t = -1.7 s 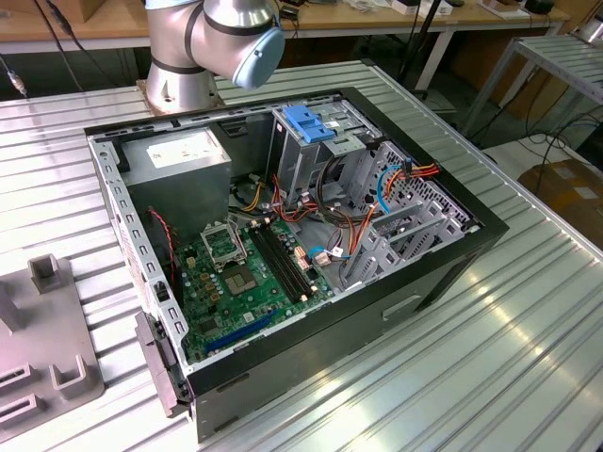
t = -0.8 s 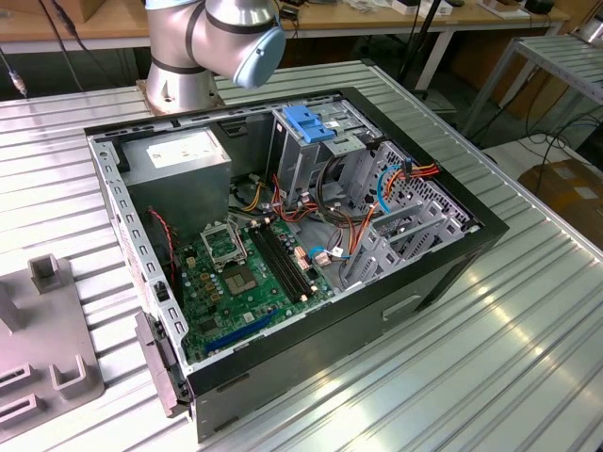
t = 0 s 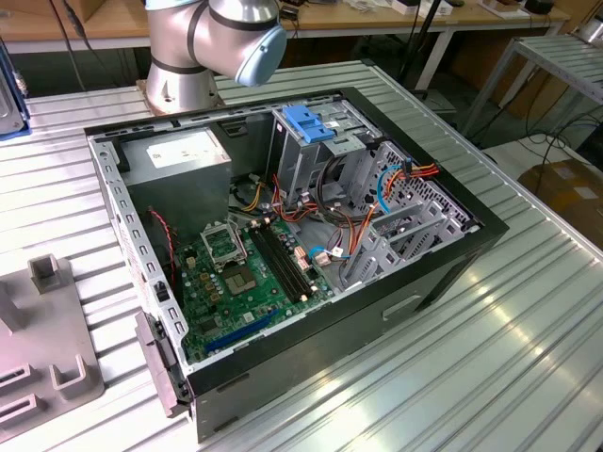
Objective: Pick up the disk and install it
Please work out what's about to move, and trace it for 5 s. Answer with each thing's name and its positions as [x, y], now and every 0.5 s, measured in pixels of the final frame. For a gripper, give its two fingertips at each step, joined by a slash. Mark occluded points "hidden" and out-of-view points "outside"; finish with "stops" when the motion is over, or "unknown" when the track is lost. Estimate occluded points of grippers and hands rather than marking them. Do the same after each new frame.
hard disk in blue caddy: [9, 99] [13, 90] [17, 84] [22, 80] [27, 80] [33, 78] [42, 76] [54, 73] [67, 71] [80, 68] [95, 67]
gripper: outside outside outside outside outside outside outside outside [2, 18]/[8, 39] [28, 18]/[36, 37] [50, 17]/[58, 36]

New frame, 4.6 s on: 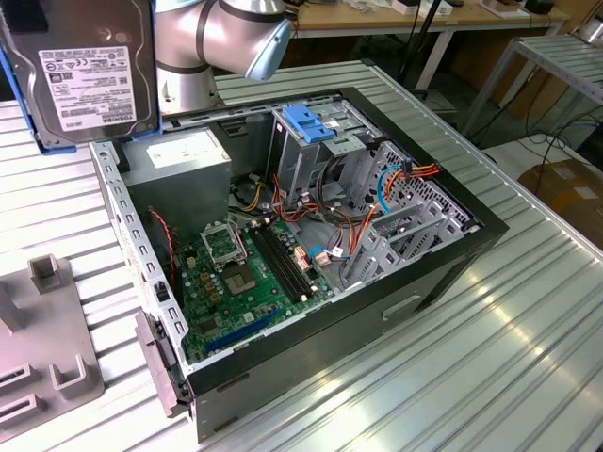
hard disk in blue caddy: [83, 68] [99, 66] [123, 65] [143, 64] [153, 65] [164, 72] [172, 79] [184, 85] [210, 84] [236, 83] [259, 81]
gripper: [33, 17]/[40, 37] [55, 17]/[63, 36] [78, 16]/[87, 35] [106, 17]/[116, 35] [116, 20]/[127, 39] [126, 27]/[137, 46] [134, 35]/[145, 54] [142, 44]/[154, 64] [170, 47]/[183, 66] [205, 46]/[218, 65] [227, 46]/[241, 65]

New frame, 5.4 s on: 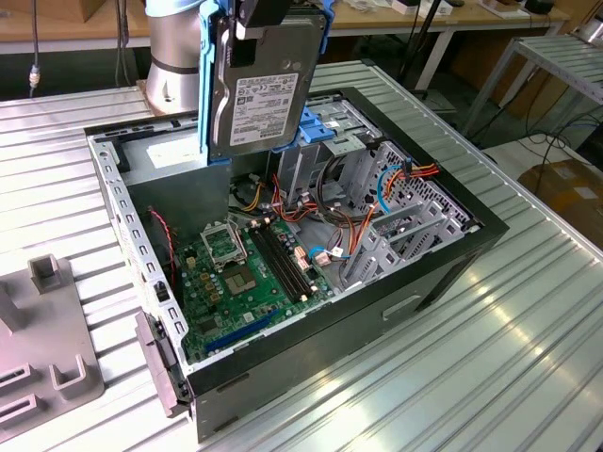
hard disk in blue caddy: [262, 81] [263, 82] [265, 84] [267, 86] [269, 89] [273, 94] [278, 100] [283, 106] [289, 112] [295, 117] [302, 121]
gripper: [232, 47]/[246, 65] [233, 48]/[248, 66] [234, 48]/[248, 66] [235, 49]/[249, 68] [239, 54]/[253, 72] [243, 58]/[258, 78] [248, 64]/[263, 84] [253, 69]/[268, 89] [258, 75]/[274, 95] [264, 83]/[281, 104] [270, 88]/[287, 110]

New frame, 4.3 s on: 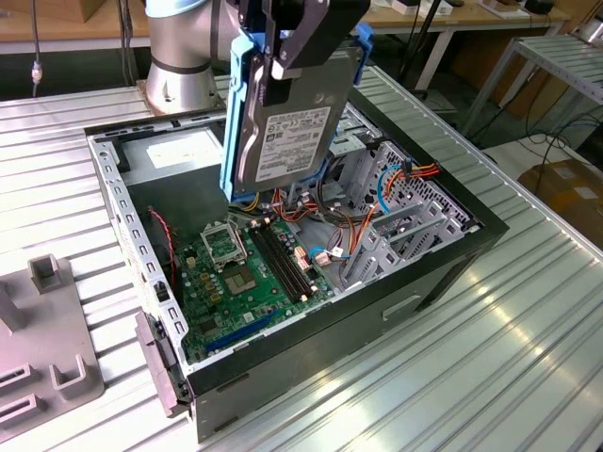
hard disk in blue caddy: [292, 116] [299, 119] [306, 123] [316, 124] [329, 123] [341, 123] [354, 123] [359, 126] [363, 130] [367, 135] [376, 132]
gripper: [262, 79]/[278, 100] [268, 86]/[285, 108] [274, 90]/[291, 111] [291, 89]/[308, 110] [309, 87]/[327, 108] [323, 86]/[341, 107] [332, 86]/[350, 106] [336, 87]/[355, 107] [344, 95]/[363, 115] [347, 97]/[366, 118] [355, 96]/[375, 116]

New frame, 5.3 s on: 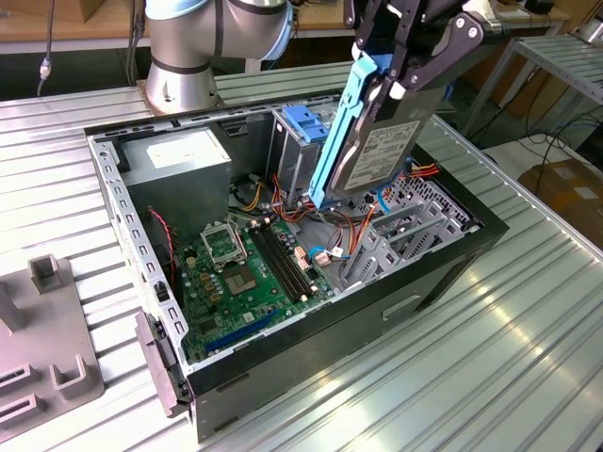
hard disk in blue caddy: [381, 131] [390, 135] [399, 139] [409, 143] [416, 146] [420, 146] [425, 146] [429, 146] [432, 145] stops
gripper: [364, 95]/[383, 115] [373, 100]/[392, 120] [386, 110]/[406, 130] [398, 111]/[418, 130] [408, 113]/[427, 132] [418, 114]/[436, 132] [421, 114]/[440, 132] [422, 114]/[440, 132] [425, 114]/[444, 132] stops

